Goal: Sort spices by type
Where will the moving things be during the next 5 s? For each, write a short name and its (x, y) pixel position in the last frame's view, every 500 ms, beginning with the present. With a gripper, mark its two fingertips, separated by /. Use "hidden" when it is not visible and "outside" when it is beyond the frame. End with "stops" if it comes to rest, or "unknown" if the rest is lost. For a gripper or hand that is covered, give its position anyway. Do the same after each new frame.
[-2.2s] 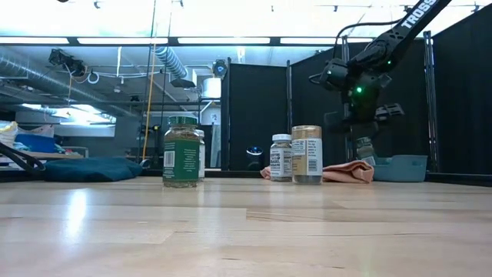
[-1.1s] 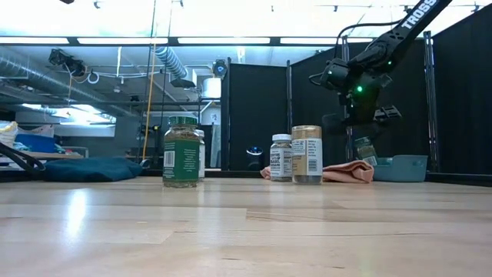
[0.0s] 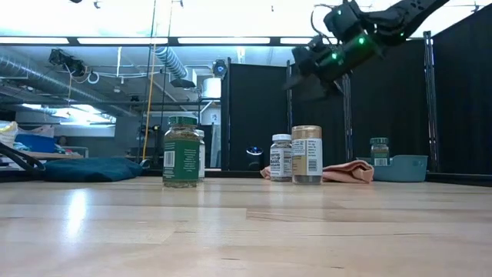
white-lidded seasoning jar: (282, 158) (282, 158) (282, 158) (283, 158) (284, 158) (284, 158) (288, 119) (307, 76) (332, 47) (374, 22) hidden
robot's left gripper: (81, 2)/outside (82, 1)/outside (81, 1)/outside (83, 3)/outside (85, 4)/outside (85, 4)/outside (89, 5)/outside (99, 10)/outside (110, 18)/(129, 3) (118, 25)/(139, 14) (122, 25)/(145, 16)
robot's right gripper: (281, 85)/(296, 97) (282, 82)/(301, 86) (266, 117)/(286, 120) (265, 133)/(285, 136) (274, 139)/(286, 142) (274, 138)/(287, 141) (281, 97)/(294, 103) (302, 53)/(313, 61) (323, 21)/(330, 37) outside/(385, 1) outside

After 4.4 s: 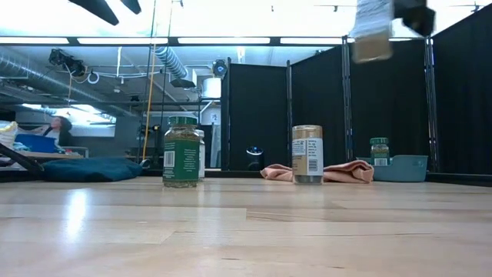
robot's left gripper: (118, 24)/(139, 14) (122, 25)/(143, 15) (124, 27)/(146, 18) (125, 26)/(148, 17) (126, 27)/(150, 18) (127, 28)/(151, 18) (128, 27)/(151, 17) (127, 27)/(151, 18) (127, 27)/(151, 18) (122, 32)/(144, 23) (116, 25)/(135, 13)
robot's right gripper: outside/(366, 12) outside outside outside outside outside outside outside (431, 1)/(436, 14) (314, 41)/(333, 46) (286, 69)/(307, 73)

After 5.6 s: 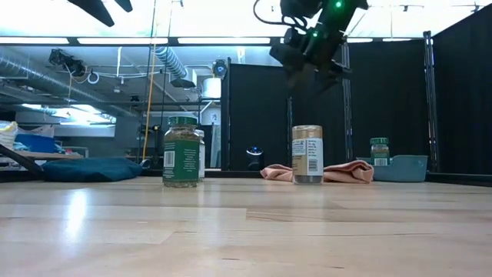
tan spice jar with white label: (307, 155) (307, 155) (307, 155) (307, 155) (306, 155) (306, 155) (307, 155) (302, 150) (286, 133) (264, 99) (246, 66)
robot's left gripper: (113, 26)/(130, 12) (115, 24)/(132, 8) (115, 24)/(132, 8) (115, 24)/(132, 8) (115, 24)/(132, 8) (115, 24)/(133, 8) (115, 24)/(133, 8) (117, 23)/(134, 7) (126, 17)/outside (156, 7)/outside (185, 5)/outside
robot's right gripper: (283, 96)/(304, 101) (273, 110)/(298, 117) (278, 115)/(307, 124) (283, 116)/(312, 123) (288, 129)/(317, 134) (286, 128)/(313, 134) (291, 130)/(312, 134) (288, 127)/(310, 133) (270, 103)/(291, 112) (250, 61)/(269, 77) (240, 29)/(258, 51)

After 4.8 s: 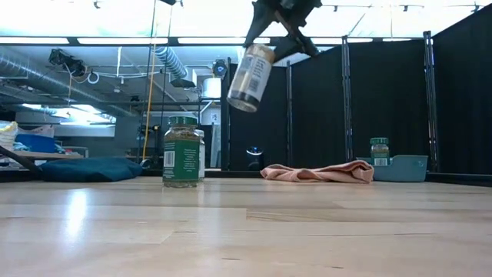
tan spice jar with white label: (251, 78) (240, 47) (238, 40) (233, 31) (234, 25) (231, 10) hidden hidden hidden hidden hidden
robot's left gripper: (176, 4)/outside (204, 27)/(205, 11) (219, 33)/(220, 14) (230, 46)/(232, 26) (244, 41)/(244, 16) (242, 21)/outside outside outside outside outside outside
robot's right gripper: (244, 42)/(262, 61) (235, 7)/(252, 33) outside/(250, 27) outside/(249, 22) outside/(242, 14) outside outside outside outside outside outside

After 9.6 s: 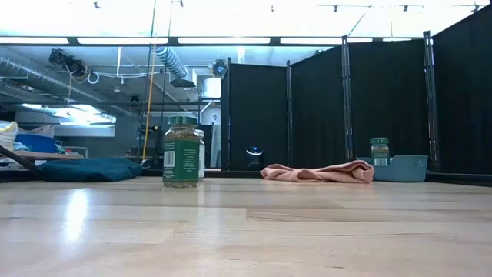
robot's right gripper: outside outside outside outside outside outside/(210, 2) outside/(234, 31) (227, 29)/(239, 58) stops

